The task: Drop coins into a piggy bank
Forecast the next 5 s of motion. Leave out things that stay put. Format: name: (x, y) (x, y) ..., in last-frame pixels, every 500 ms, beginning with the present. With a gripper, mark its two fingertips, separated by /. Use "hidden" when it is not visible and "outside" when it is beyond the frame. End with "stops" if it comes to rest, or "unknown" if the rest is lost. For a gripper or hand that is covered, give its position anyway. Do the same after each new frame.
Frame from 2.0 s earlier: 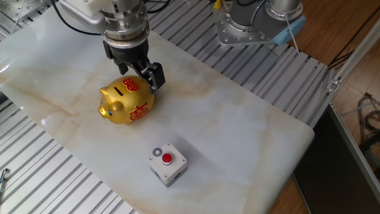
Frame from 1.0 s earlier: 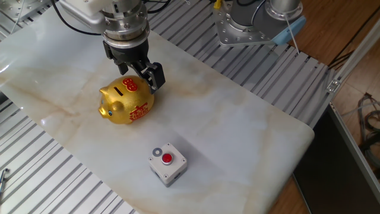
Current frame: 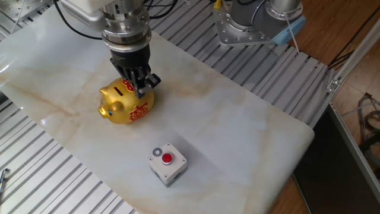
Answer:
gripper: (141, 94)/(140, 94) (142, 94)/(141, 93) (143, 92)/(142, 92) (141, 91)/(140, 91) (144, 92)/(144, 92) (146, 96)/(146, 95) (150, 97)/(150, 97) (147, 94)/(147, 94) (151, 91)/(151, 91) (154, 92)/(154, 92) (154, 96)/(154, 96)

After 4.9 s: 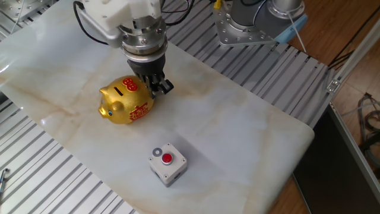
gripper: (154, 94)/(154, 94) (153, 100)/(153, 100) (153, 100)/(153, 100) (159, 96)/(158, 96) (161, 97)/(161, 97) (158, 113)/(158, 113) (150, 129)/(150, 129) (148, 137)/(148, 136) (149, 138)/(147, 137) (150, 140)/(146, 136) (150, 141)/(144, 136)

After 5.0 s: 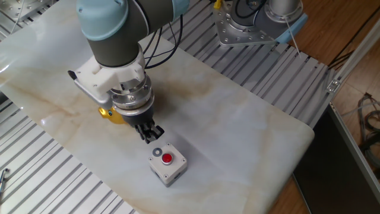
gripper: (150, 141)/(144, 136) (150, 141)/(144, 136) (152, 141)/(144, 135) (154, 141)/(145, 135) (158, 144)/(149, 137) (160, 144)/(150, 138) (162, 145)/(152, 139) (163, 144)/(154, 139) stops

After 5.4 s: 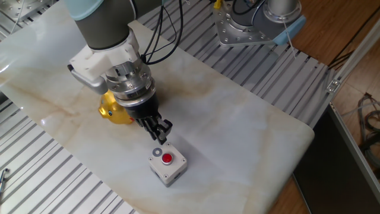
gripper: (163, 142)/(156, 137) (162, 143)/(154, 139) (158, 145)/(151, 140) (159, 147)/(152, 142) (158, 146)/(151, 141) (158, 145)/(151, 141) (158, 145)/(151, 142) (158, 146)/(150, 143) (158, 148)/(150, 144) stops

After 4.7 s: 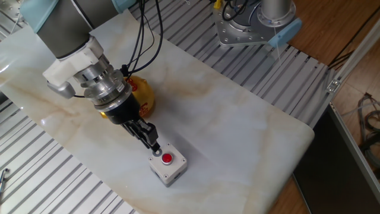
gripper: (157, 149)/(150, 146) (157, 150)/(150, 147) (158, 151)/(151, 147) (158, 151)/(151, 148) (159, 151)/(152, 148) (159, 151)/(152, 148) (159, 152)/(153, 149) (159, 152)/(153, 149) (159, 153)/(153, 150) stops

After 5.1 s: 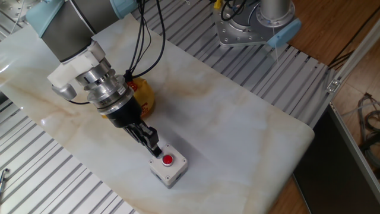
silver ring-shaped coin: (159, 155) (159, 154) (158, 153) (154, 150) (152, 147) (150, 144) (146, 135) (140, 125) (134, 112) (132, 112) (128, 116)
gray box with red button: (169, 166) (169, 166) (168, 165) (166, 164) (165, 162) (163, 160) (171, 169) stops
gripper: (158, 153)/(155, 152) (155, 150)/(155, 150) (153, 150)/(153, 149) (151, 147)/(151, 147) (150, 144)/(150, 144) (150, 142)/(149, 142) (148, 136)/(148, 135) (140, 123)/(139, 122) (135, 110)/(135, 110) (133, 109)/(132, 109) (128, 114)/(128, 114)

